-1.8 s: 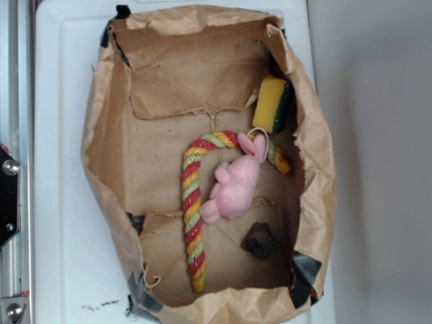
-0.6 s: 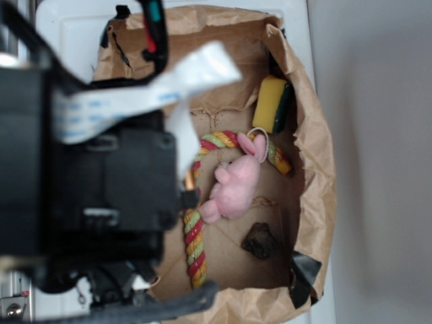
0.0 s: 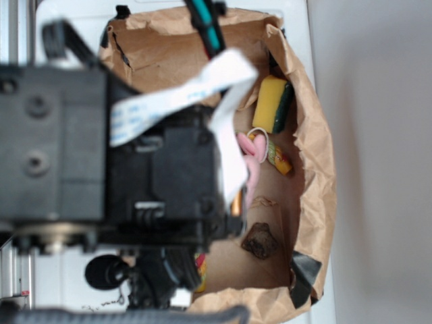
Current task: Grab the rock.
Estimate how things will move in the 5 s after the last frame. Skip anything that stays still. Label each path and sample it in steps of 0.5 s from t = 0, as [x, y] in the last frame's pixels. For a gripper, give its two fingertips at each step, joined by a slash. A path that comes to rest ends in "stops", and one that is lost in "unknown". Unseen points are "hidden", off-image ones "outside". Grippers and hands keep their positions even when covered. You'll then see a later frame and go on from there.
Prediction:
black robot gripper: [199, 152]/[181, 263] [214, 158]/[187, 260] [224, 159]/[193, 258] [233, 154]/[203, 236] [238, 159]/[208, 226] [235, 176]/[206, 236] [250, 185]/[220, 244] [265, 189]/[235, 251] [264, 198]/[233, 259] [263, 206]/[231, 265] [257, 207]/[223, 265]

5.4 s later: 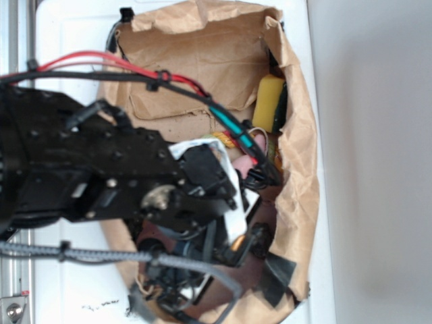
black robot gripper: [244, 208]/[208, 265] [245, 213]/[211, 268] [267, 213]/[235, 272] [280, 211]/[253, 267] [277, 213]/[246, 265] [277, 213]/[249, 267] [275, 216]/[251, 266] [272, 222]/[252, 260] [269, 228]/[254, 255] [225, 210]/[227, 241] [206, 208]/[220, 243]

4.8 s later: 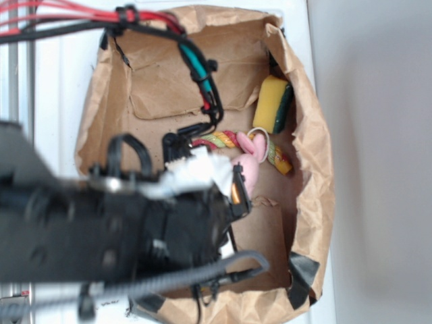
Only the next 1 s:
black robot gripper: [199, 199]/[211, 233] [216, 222]/[233, 258] [233, 162]/[243, 206]

